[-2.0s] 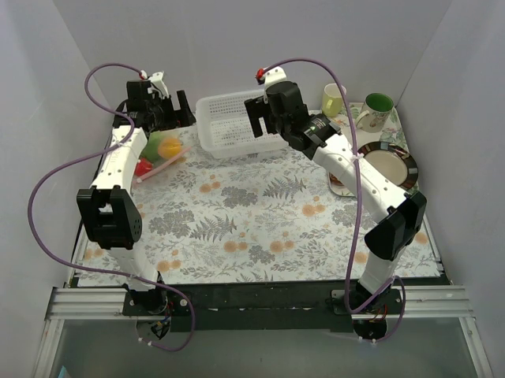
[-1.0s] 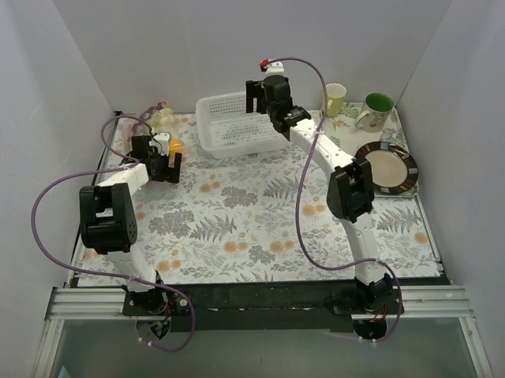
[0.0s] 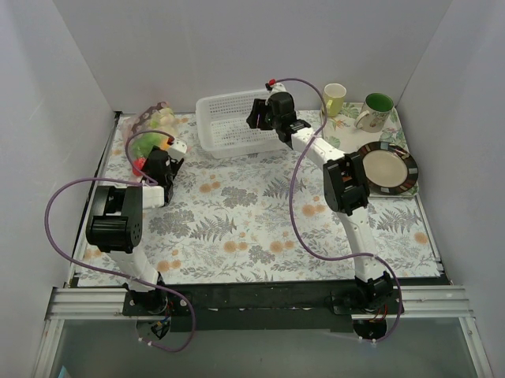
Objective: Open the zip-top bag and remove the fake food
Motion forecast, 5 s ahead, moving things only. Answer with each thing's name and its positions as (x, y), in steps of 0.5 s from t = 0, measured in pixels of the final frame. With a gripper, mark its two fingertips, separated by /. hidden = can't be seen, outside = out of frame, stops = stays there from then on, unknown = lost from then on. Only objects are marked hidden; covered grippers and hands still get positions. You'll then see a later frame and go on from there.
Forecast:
clear zip-top bag: (154, 142) (154, 142) (154, 142) (154, 142) (154, 142) (153, 140) (155, 135) (172, 135) (187, 148) (183, 154) (182, 165)
white plastic basket: (243, 124) (251, 136) (258, 161) (263, 175) (264, 177) (254, 186) (252, 198) (254, 202) (254, 202) (262, 200) (292, 193)
red fake tomato: (140, 166) (140, 166) (140, 166) hidden (143, 165) (141, 163) hidden (164, 151) (179, 167) (170, 172) (163, 184)
fake orange: (166, 145) (164, 144) (174, 147) (173, 147) (169, 145) (166, 142) (164, 128) (185, 119) (202, 136) (200, 147) (199, 162)
green fake lettuce: (146, 143) (145, 143) (146, 143) (146, 143) (146, 144) (145, 143) hidden (174, 137) hidden hidden hidden
pale green and white fake vegetable: (163, 119) (163, 119) (163, 119) (163, 119) (163, 119) (162, 117) hidden hidden hidden hidden (183, 139)
robot's left gripper: (150, 161)/(164, 167) (155, 161)/(158, 162) (156, 151)/(158, 152) (149, 159)/(165, 165) (146, 166)/(163, 172) (151, 161)/(155, 163) (155, 158)/(156, 158) (169, 128)/(171, 129) (198, 154)/(200, 155) (183, 158)/(185, 160) (179, 180)/(180, 182)
robot's right gripper: (248, 121)/(260, 120) (259, 154)/(261, 153) (264, 197)/(264, 197) (227, 131)/(231, 130) (238, 184)/(241, 183) (226, 197)/(226, 197) (246, 235)/(246, 235) (272, 228)/(277, 224) (254, 198)/(258, 195) (266, 180)/(267, 179) (300, 179)/(308, 177)

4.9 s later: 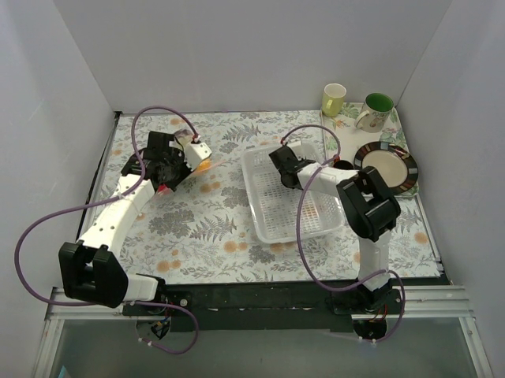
clear zip-top bag: (183, 164) (178, 169) (181, 185) (187, 195) (190, 202) (193, 196) (209, 184) (217, 177) (219, 176) (218, 179) (218, 186)
red fake tomato: (163, 184) (159, 183) (158, 191) (168, 204) (173, 211) (171, 197) (188, 179) (197, 168) (196, 159) (195, 160) (192, 170)
fake orange: (200, 163) (195, 158) (195, 164) (206, 175) (211, 182) (210, 181) (227, 170) (238, 165) (240, 163) (239, 167) (237, 173)
green fake lettuce: hidden (181, 178) (184, 189) (193, 201) (198, 208) (197, 199) (211, 185) (218, 178) (216, 175) (215, 178) (215, 185)
orange and maroon fake food slice: hidden (170, 193) (176, 206) (183, 213) (187, 218) (189, 209) (203, 196) (209, 188) (209, 190) (209, 194) (211, 200)
pale green and white fake vegetable: (183, 139) hidden hidden hidden hidden hidden hidden hidden (229, 206) (229, 208) (230, 211)
robot's left gripper: (180, 177)/(181, 179) (172, 160)/(173, 161) (168, 164)/(169, 166) (181, 184)/(182, 186) (187, 189)/(187, 192) (186, 179)/(187, 181) (168, 127)/(197, 149) (135, 139)/(153, 153) (153, 151)/(163, 165) (165, 152)/(173, 170) (168, 149)/(178, 177)
robot's right gripper: (303, 179)/(306, 179) (247, 149)/(262, 139) (221, 163)/(231, 143) (212, 183)/(215, 155) (193, 191)/(193, 168) (192, 181)/(192, 181) (208, 164)/(208, 164) (226, 153)/(226, 153) (223, 149)/(223, 149) (221, 152)/(221, 152) (219, 160)/(219, 160)

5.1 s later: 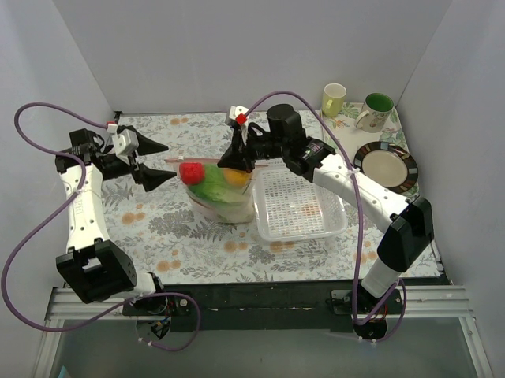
clear zip-top bag: (218, 187) (219, 187) (221, 186) (226, 187) (226, 187) (225, 187) (226, 187) (219, 181) (210, 175) (189, 155) (196, 173)
red fake tomato: (191, 172) (191, 171) (195, 167) (200, 169) (201, 169) (201, 169) (203, 170) (196, 162) (186, 158) (173, 132) (195, 171)
fake orange: (237, 174) (237, 175) (241, 171) (246, 176) (246, 176) (246, 173) (248, 176) (241, 172) (231, 166) (210, 154) (214, 184)
green fake lettuce: (215, 187) (215, 186) (217, 185) (220, 189) (220, 189) (222, 187) (222, 189) (215, 181) (206, 178) (182, 158) (182, 172)
orange and maroon fake food slice: (211, 202) (211, 202) (209, 200) (213, 202) (213, 202) (213, 202) (214, 202) (206, 195) (197, 190) (170, 166) hidden
pale green and white fake vegetable: (230, 212) (230, 212) (227, 212) (230, 213) (230, 213) (230, 213) (231, 214) (226, 209) (218, 205) (187, 187) hidden
robot's left gripper: (169, 148)/(177, 172) (176, 157)/(177, 160) (182, 154)/(183, 156) (190, 156)/(190, 158) (190, 156)/(190, 158) (191, 157)/(191, 159) (191, 157)/(192, 159) (190, 150)/(190, 152) (176, 142)/(177, 143) (166, 114)/(167, 115) (173, 148)/(174, 150)
robot's right gripper: (218, 162)/(218, 162) (217, 163)/(217, 163) (203, 157)/(206, 137) (191, 171)/(193, 154) (192, 163)/(195, 148) (192, 156)/(193, 151) (196, 157)/(197, 154) (247, 163)/(249, 160) (262, 170)/(269, 158) (249, 160)/(261, 141) (244, 166)/(254, 148)

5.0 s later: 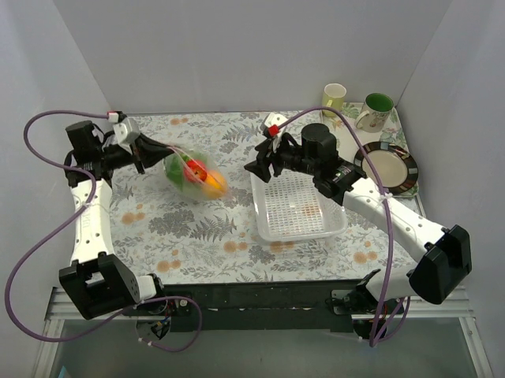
clear zip-top bag: (196, 173) (204, 204) (197, 220) (195, 218) (197, 218) (197, 218) (197, 218) (197, 218) (197, 218) (194, 214) (190, 206)
white plastic basket: (297, 192) (297, 192) (297, 192) (300, 189) (305, 187) (305, 187) (305, 187) (303, 185) (303, 185) (301, 181) (297, 178)
red fake tomato: (195, 171) (222, 216) (253, 242) (282, 252) hidden hidden (298, 254) (297, 253) (295, 251) (285, 241) hidden
fake orange: (214, 184) (230, 203) (226, 223) (227, 231) (227, 232) (227, 232) (227, 232) (227, 232) (226, 232) (225, 230) (223, 220)
green fake lettuce: (181, 172) (200, 205) (202, 220) (200, 218) (200, 218) (200, 218) (200, 218) (200, 218) (201, 216) (200, 214) (197, 209)
orange and maroon fake food slice: hidden (177, 198) (166, 217) (164, 213) (165, 213) (165, 213) (165, 213) (165, 213) (164, 213) (164, 209) (162, 198)
pale green and white fake vegetable: hidden (187, 187) (189, 196) (180, 195) (181, 195) (181, 195) (181, 195) (181, 195) (179, 194) (180, 192) (179, 186)
robot's left gripper: (173, 148)/(174, 150) (185, 204)/(188, 214) (197, 209)/(198, 218) (162, 190)/(168, 198) (159, 196)/(167, 202) (158, 192)/(165, 196) (155, 193)/(165, 198) (146, 201)/(159, 204) (154, 213)/(157, 214) (152, 206)/(152, 206) (149, 194)/(150, 194)
robot's right gripper: (244, 166)/(254, 148) (245, 198)/(251, 184) (240, 236)/(246, 221) (249, 257)/(258, 231) (270, 277)/(280, 251) (295, 267)/(320, 253) (288, 254)/(313, 242) (285, 253)/(309, 242) (286, 254)/(305, 246) (273, 239)/(291, 230) (281, 187)/(302, 181)

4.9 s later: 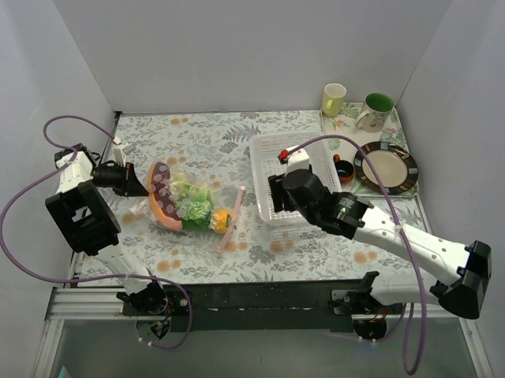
clear zip-top bag: (190, 206) (189, 206) (182, 208) (175, 209) (179, 208) (182, 207) (183, 202) (196, 207) (190, 208) (181, 209) (178, 208)
red fake tomato: hidden hidden hidden (292, 169) (289, 176) (288, 180) (288, 180) hidden (290, 179) stops
fake orange: (223, 220) (222, 216) (211, 219) (202, 222) (209, 226) (221, 227) (232, 198) (292, 196) stops
green fake lettuce: (196, 209) (196, 208) (186, 207) (179, 206) (183, 209) (187, 209) (188, 207) (201, 209) (192, 208) (181, 207) (180, 210)
orange and maroon fake food slice: (162, 198) (161, 199) (156, 204) (151, 207) (158, 206) (163, 203) (160, 190) (167, 200) (162, 202) (159, 201) (160, 198)
pale green and white fake vegetable: (179, 186) (178, 187) (167, 186) (159, 186) (169, 185) (176, 184) (178, 178) (184, 185) (177, 185) stops
robot's left gripper: (149, 193)/(149, 193) (150, 196)/(151, 196) (142, 210)/(143, 210) (142, 210)/(143, 210) (153, 206)/(155, 206) (154, 206)/(155, 206) (147, 181)/(148, 181) (155, 197)/(156, 197) stops
robot's right gripper: (273, 194)/(294, 187) (279, 184)/(305, 173) (238, 209)/(257, 187) (214, 230)/(226, 205) (205, 239)/(213, 214) (210, 245)/(218, 223) (221, 214)/(232, 191) (278, 191)/(302, 179) (253, 189)/(276, 171) (224, 235)/(235, 214) (205, 238)/(205, 238)

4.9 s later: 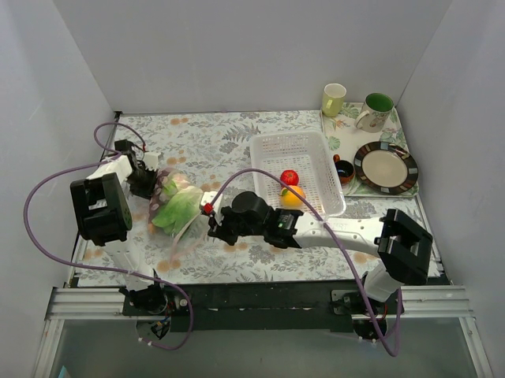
clear zip-top bag: (178, 210) (178, 200) (179, 185) (178, 161) (192, 149) (213, 173) (191, 201) (185, 210) (188, 213) (188, 216) (190, 218)
green fake lettuce: (178, 210) (185, 208) (188, 200) (185, 179) (188, 161) (216, 186) (216, 203) (212, 214) (212, 218) (211, 219) (215, 222)
orange and maroon fake food slice: (159, 201) (165, 187) (169, 171) (172, 155) (197, 156) (227, 176) (200, 213) (188, 228) (188, 230) (187, 231) (195, 235)
pale green and white fake vegetable: (174, 185) (184, 180) (191, 170) (192, 158) (186, 144) hidden (193, 202) (193, 207) (193, 209) (192, 210) (196, 213)
robot's left gripper: (153, 200)/(154, 200) (155, 197)/(156, 197) (161, 159)/(162, 159) (166, 124)/(167, 125) (185, 140)/(186, 140) (204, 149)/(205, 150) (148, 202)/(149, 202) (145, 200)/(147, 200) (150, 209)/(152, 209) (151, 210)/(152, 210) (151, 218)/(153, 218)
robot's right gripper: (208, 233)/(208, 233) (196, 241)/(198, 233) (222, 239)/(226, 231) (220, 232)/(224, 223) (221, 230)/(226, 222) (221, 225)/(225, 217) (219, 222)/(223, 214) (219, 230)/(226, 214) (223, 254)/(227, 239) (217, 253)/(219, 243) (219, 248)/(219, 248)

